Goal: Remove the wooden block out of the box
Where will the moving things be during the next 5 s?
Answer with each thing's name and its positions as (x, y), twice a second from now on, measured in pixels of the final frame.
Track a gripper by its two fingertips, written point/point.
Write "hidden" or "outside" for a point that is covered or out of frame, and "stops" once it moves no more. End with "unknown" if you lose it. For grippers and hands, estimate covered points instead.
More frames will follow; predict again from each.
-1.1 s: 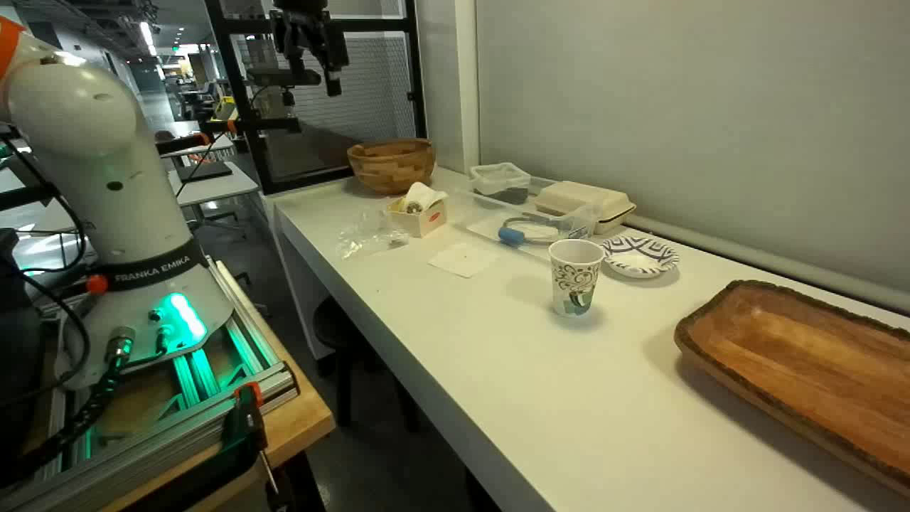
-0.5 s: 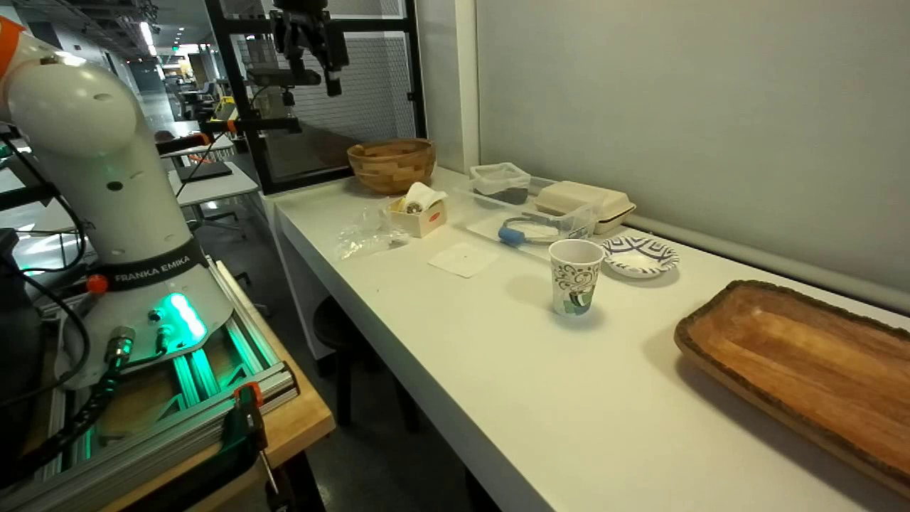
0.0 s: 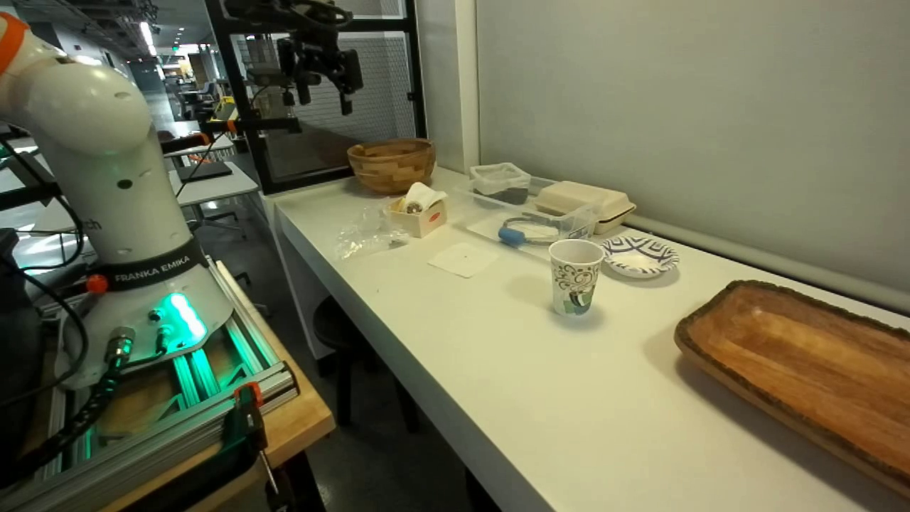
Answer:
flat wooden block: (401, 213) (401, 213) (401, 213) (401, 213) (401, 213) (401, 213) (401, 213) (399, 214) (396, 215) (394, 207) (400, 184)
gripper: (348, 115)/(310, 106) (381, 145)/(340, 141) (394, 170)/(357, 167) (402, 176)/(366, 172) (401, 174)/(365, 169) (407, 177)/(374, 173) (413, 194)/(390, 190) (406, 199)/(399, 198) (401, 201)/(396, 200) (400, 193)/(397, 192) (404, 173)/(401, 172)

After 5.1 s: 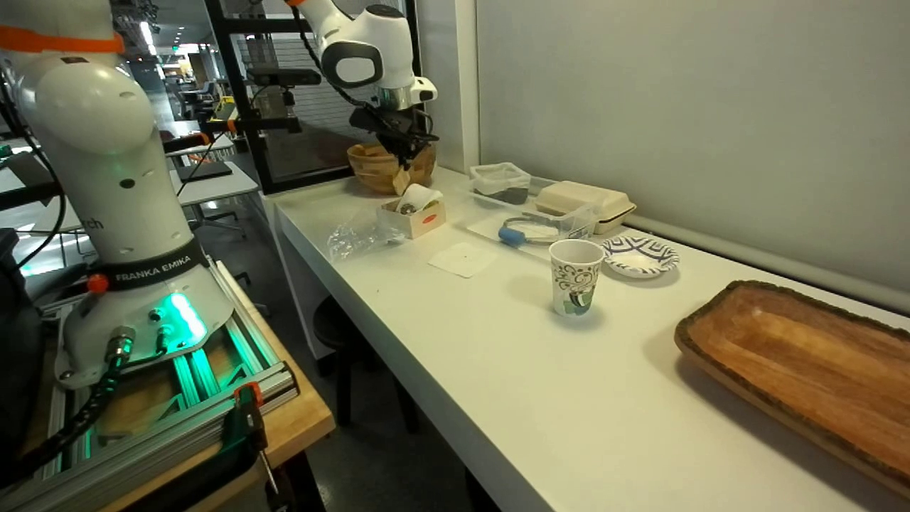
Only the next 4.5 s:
flat wooden block: (401, 181) (433, 189) (463, 182) (485, 187) (491, 219) (501, 258) (509, 273) stops
gripper: (406, 169)/(403, 169) (435, 172)/(433, 172) (485, 156)/(482, 158) (481, 165)/(479, 167) (489, 196)/(486, 198) (500, 252)/(497, 254) (513, 246)/(502, 251) (489, 235)/(464, 233) (450, 224)/(430, 214) (445, 180)/(427, 170)

